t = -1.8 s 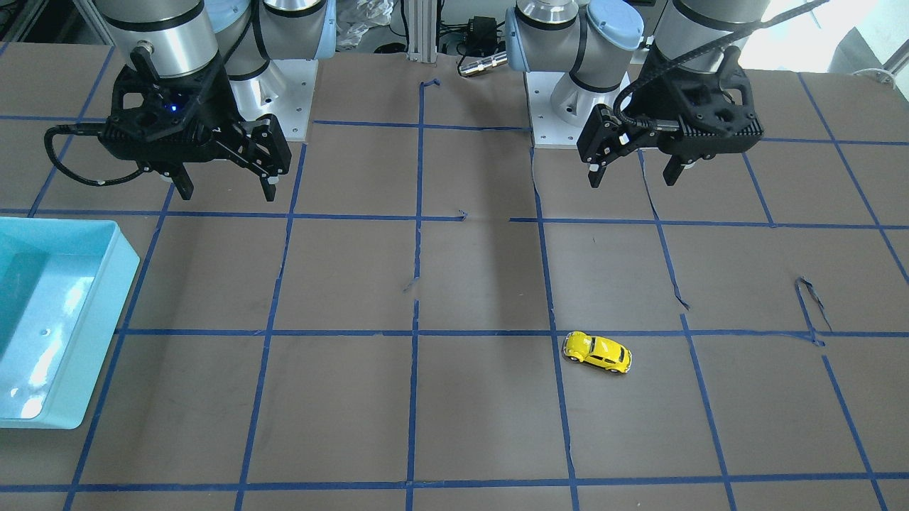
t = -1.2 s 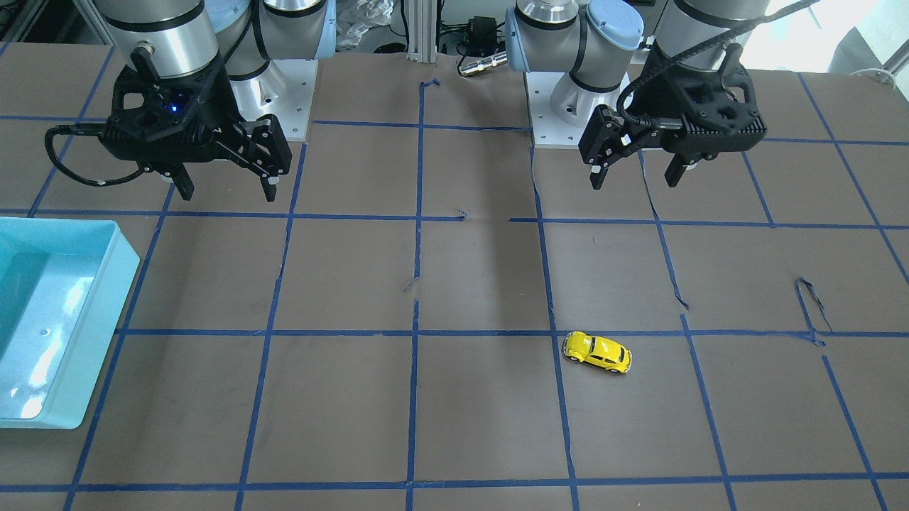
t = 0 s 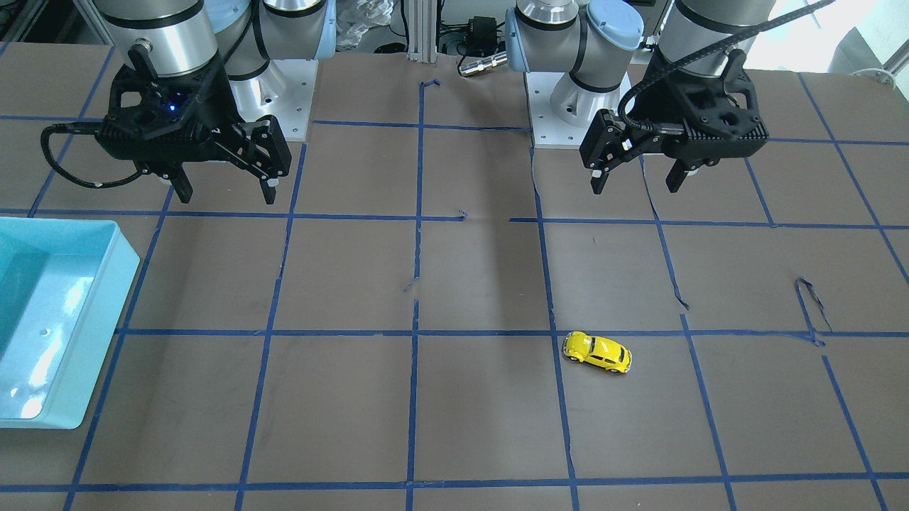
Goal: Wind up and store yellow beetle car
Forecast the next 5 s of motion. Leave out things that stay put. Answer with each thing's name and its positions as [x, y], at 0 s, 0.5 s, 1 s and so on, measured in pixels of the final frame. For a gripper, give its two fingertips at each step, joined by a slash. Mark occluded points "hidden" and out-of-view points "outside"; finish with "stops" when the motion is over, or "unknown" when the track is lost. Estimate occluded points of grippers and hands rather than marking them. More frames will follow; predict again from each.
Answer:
robot's left gripper: [666, 188]/[598, 190] [668, 189]/[600, 190] [669, 189]/[601, 191] [670, 192]/[601, 193] [674, 214]/[604, 203] [659, 281]/[601, 247] [627, 326]/[601, 277] [609, 361]/[606, 312] [603, 377]/[605, 333] stops

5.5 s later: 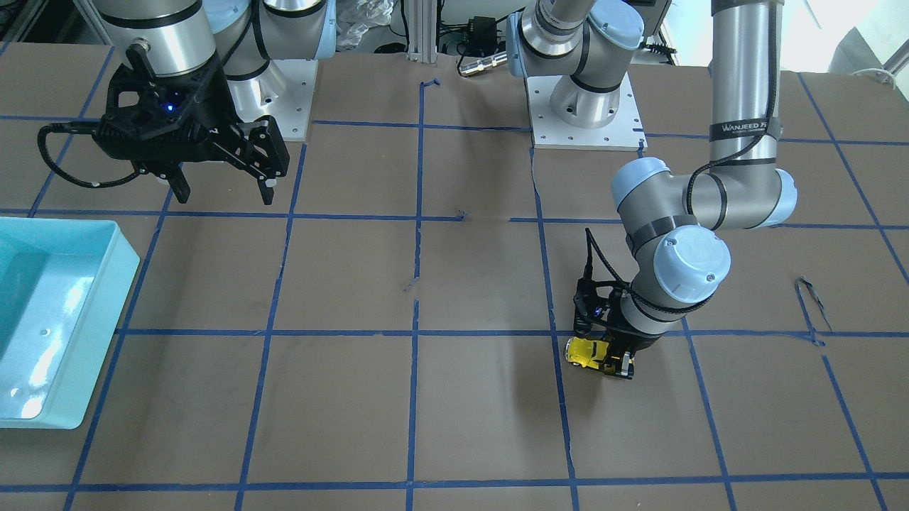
yellow beetle toy car: [598, 355] [598, 358] [598, 361] [603, 362] [614, 361] [628, 360] [649, 359] [669, 358] [642, 356] [584, 352] [403, 343]
robot's left gripper: [604, 367]/[605, 344] [609, 371]/[607, 348] [606, 371]/[602, 348] [605, 371]/[602, 348] [614, 371]/[611, 348] [635, 370]/[630, 348] [656, 370]/[651, 348] [678, 369]/[673, 346] [686, 370]/[679, 343] [691, 377]/[679, 333] [686, 378]/[669, 333]

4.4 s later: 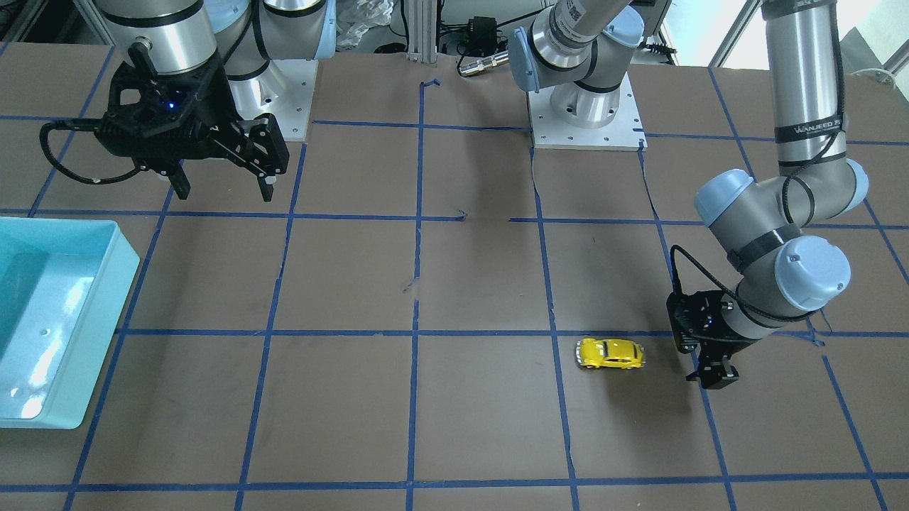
yellow beetle toy car: [609, 353] [428, 344] [247, 335] [158, 331] stops
robot's left gripper: [691, 377]/[679, 333] [689, 378]/[674, 334] [651, 360]/[619, 315] [627, 306]/[569, 272] [660, 223]/[588, 206] [666, 178]/[593, 173] stops
robot's right gripper: [265, 196]/[188, 193] [265, 196]/[189, 193] [265, 196]/[189, 193] [265, 196]/[189, 193] [266, 197]/[189, 194] [272, 197]/[199, 195] [301, 220]/[236, 220] [317, 250]/[258, 254] [295, 252]/[245, 282] [262, 262]/[233, 308] [189, 261]/[170, 312]

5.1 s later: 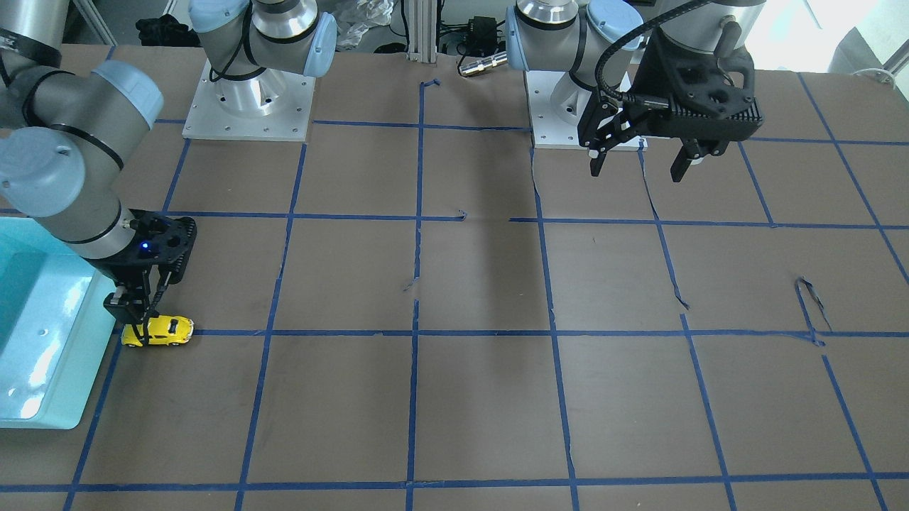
yellow beetle toy car: [158, 331] [158, 331] [158, 331] [158, 331] [158, 331] [167, 335] [162, 337] [86, 324] [46, 315] [40, 309] [33, 304]
robot's right gripper: [170, 259]/[152, 310] [142, 260]/[126, 309] [146, 279]/[130, 327] [157, 289]/[140, 336] [166, 295]/[151, 340] [166, 310]/[159, 333] [177, 323]/[171, 348] [106, 311]/[95, 338] [9, 293]/outside outside [16, 285]/[5, 310]

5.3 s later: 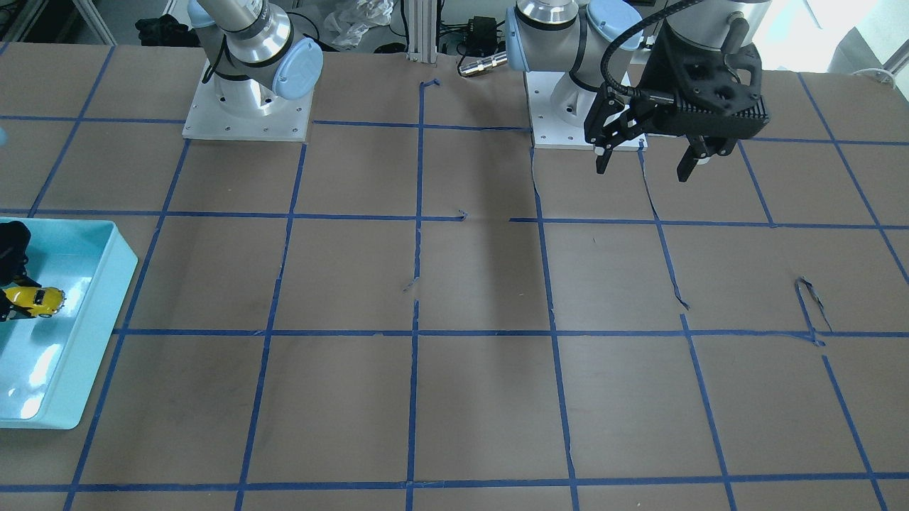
yellow beetle toy car: [30, 301] [35, 304] [41, 307] stops
robot's right gripper: [28, 286]/[19, 310] [43, 291]/[34, 315] [45, 290]/[34, 318] [44, 277]/[23, 326] [35, 276]/[11, 325] outside outside [53, 152]/outside [243, 165]/[169, 197] [278, 157]/[198, 179] [265, 160]/[179, 169]

